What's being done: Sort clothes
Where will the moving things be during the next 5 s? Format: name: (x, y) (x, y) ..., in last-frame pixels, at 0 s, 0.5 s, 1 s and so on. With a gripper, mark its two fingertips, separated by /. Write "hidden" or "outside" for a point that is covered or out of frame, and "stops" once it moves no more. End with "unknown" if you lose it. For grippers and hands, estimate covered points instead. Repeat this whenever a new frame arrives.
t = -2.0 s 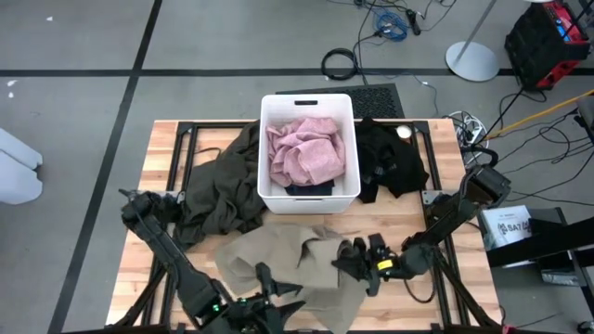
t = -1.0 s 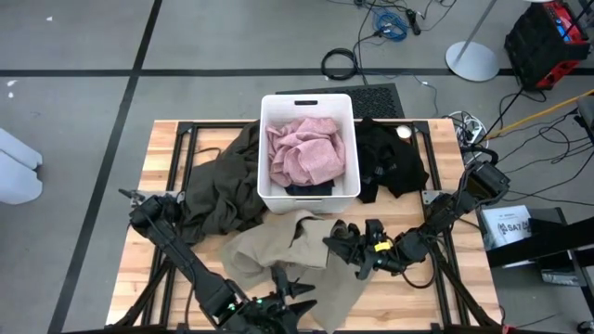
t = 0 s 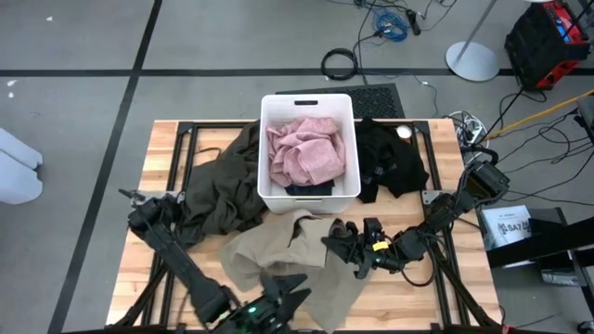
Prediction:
beige garment: (297, 263) (297, 263) (297, 263) (296, 266) (294, 273) (293, 276) (293, 276) (291, 276) (295, 255) (268, 218) (268, 260)
robot's left gripper: (309, 275)/(312, 288) (310, 257)/(315, 267) (313, 236)/(318, 246) (312, 245)/(312, 246) (307, 256)/(307, 258) (306, 258)/(307, 259) (306, 260)/(306, 261) (305, 262)/(306, 263) (274, 237)/(275, 239) (249, 208)/(250, 210) (264, 294)/(265, 297)
robot's right gripper: (322, 238)/(321, 238) (322, 236)/(322, 236) (322, 235)/(321, 235) (321, 236)/(321, 236) (325, 267)/(323, 255) (352, 276)/(350, 259) (340, 259)/(342, 246) (329, 258)/(329, 256) (320, 228)/(320, 227) (309, 214)/(309, 214) (328, 296)/(328, 295)

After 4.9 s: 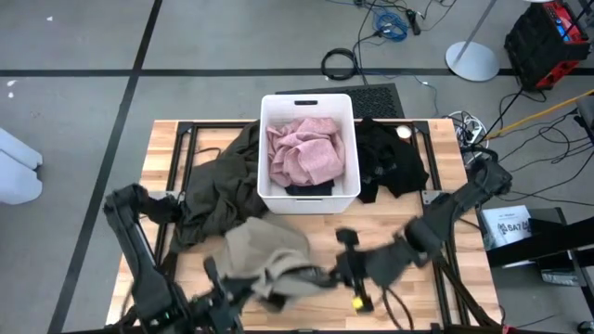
beige garment: (269, 260) (263, 259) (258, 260) stops
robot's left gripper: (261, 280)/(262, 283) (272, 290)/(273, 292) (254, 240)/(255, 243) (229, 234)/(230, 235) (229, 248)/(231, 251) (220, 247)/(227, 260) (237, 251)/(242, 267) (238, 261)/(243, 275) (232, 266)/(240, 277) (227, 251)/(237, 259) (223, 242)/(235, 248)
robot's right gripper: (325, 284)/(325, 283) (305, 277)/(305, 277) (289, 246)/(289, 246) (274, 239)/(274, 239) (277, 234)/(277, 233) (279, 240)/(282, 232) (280, 234)/(284, 222) (289, 233)/(293, 220) (298, 251)/(301, 235) stops

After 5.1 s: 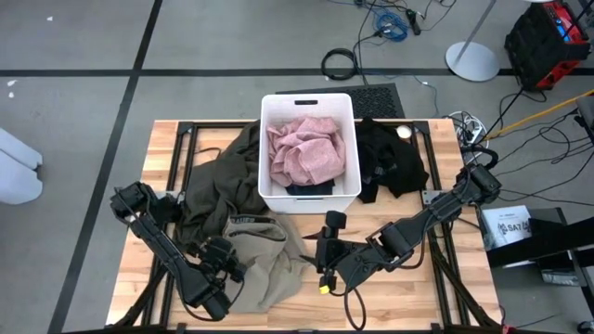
beige garment: (255, 263) (255, 263) (255, 263) (258, 266) (261, 270) (269, 273) (275, 272) (282, 267) (297, 210) (306, 124) (307, 131)
robot's left gripper: (223, 242)/(234, 249) (226, 244)/(236, 251) (217, 240)/(234, 249) (220, 253)/(238, 262) (227, 255)/(238, 265) (241, 259)/(242, 260) (251, 261)/(252, 263) (264, 265)/(264, 267) (274, 207)/(275, 209) (282, 110)/(283, 112) (309, 111)/(310, 113)
robot's right gripper: (300, 254)/(303, 238) (301, 253)/(303, 238) (301, 253)/(303, 238) (301, 256)/(303, 240) (301, 255)/(304, 240) (304, 254)/(305, 239) (322, 255)/(324, 239) (328, 261)/(329, 245) (342, 255)/(344, 240) (355, 240)/(358, 226) (356, 234)/(360, 220)

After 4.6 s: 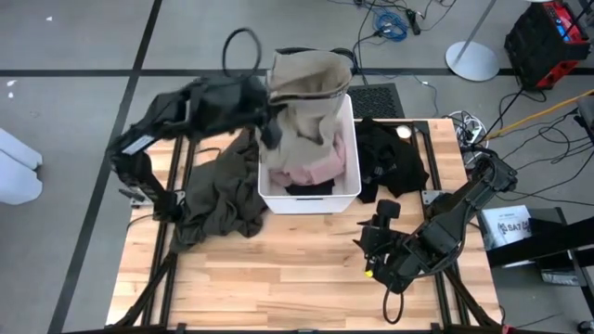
beige garment: (307, 107) (307, 137) (307, 167) (304, 163) (301, 158) (298, 154) stops
robot's left gripper: (285, 101)/(286, 102) (313, 122)/(314, 123) (292, 156)/(293, 158) (293, 135)/(294, 136) (278, 148)/(282, 150) (276, 139)/(285, 145) (265, 111)/(275, 117) (246, 151)/(253, 163) (239, 226)/(243, 240) (220, 231)/(226, 242) (230, 223)/(233, 235)
robot's right gripper: (354, 239)/(358, 224) (356, 234)/(360, 220) (362, 239)/(367, 225) (362, 241)/(366, 227) (359, 235)/(363, 222) (356, 234)/(360, 220) (356, 234)/(359, 220) (340, 245)/(342, 230) (339, 247)/(341, 232) (335, 250)/(337, 235) (334, 250)/(336, 235)

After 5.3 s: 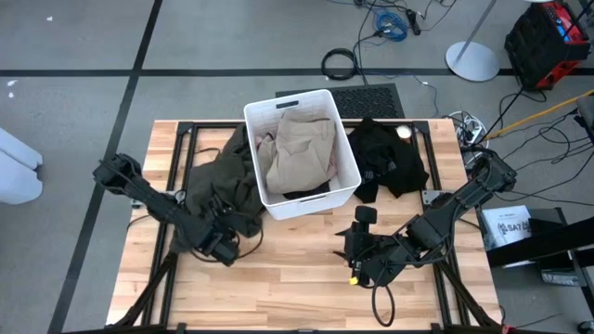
dark olive hoodie: (222, 191) (226, 203) (246, 249) (269, 289) (271, 283) (269, 284) (272, 285) (274, 286) (277, 287) stops
robot's left gripper: (227, 214)/(232, 224) (243, 231)/(243, 231) (257, 261)/(257, 261) (252, 254)/(252, 254) (258, 244)/(258, 244) (267, 264)/(267, 264) (269, 249)/(269, 249) (280, 246)/(280, 246) (300, 261)/(300, 261) (312, 261)/(312, 261) (316, 257)/(316, 257)
robot's right gripper: (334, 250)/(336, 235) (334, 250)/(336, 235) (334, 253)/(337, 238) (329, 279)/(330, 264) (309, 262)/(313, 246) (278, 267)/(279, 250) (288, 272)/(290, 254) (302, 299)/(298, 286) (308, 294)/(303, 284) (304, 284)/(301, 279) (301, 282)/(298, 279)

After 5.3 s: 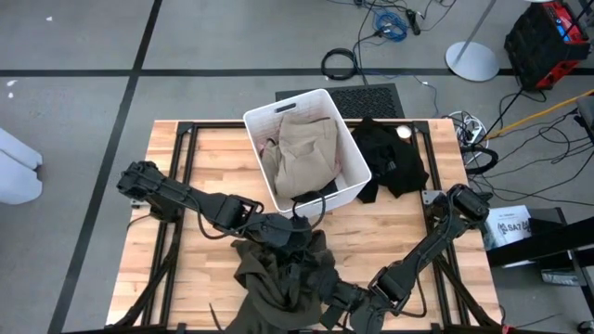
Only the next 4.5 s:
dark olive hoodie: (280, 287) (286, 279) (292, 272) (302, 267) (305, 265) (305, 265) (299, 251) (288, 227) (277, 202) (283, 226)
robot's left gripper: (319, 263)/(319, 263) (315, 260)/(315, 262) (305, 250)/(304, 257) (271, 268)/(269, 290) (271, 291)/(269, 309) (283, 294)/(284, 313) (288, 283)/(288, 285) (228, 256)/(229, 258) (219, 188)/(221, 190) (244, 234)/(244, 236)
robot's right gripper: (298, 278)/(296, 275) (302, 271)/(302, 271) (329, 247)/(330, 247) (352, 227)/(352, 227) (360, 222)/(360, 222) (359, 221)/(359, 221) (357, 226)/(357, 226) (374, 198)/(374, 198) (375, 141)/(375, 141) (352, 194)/(352, 194)

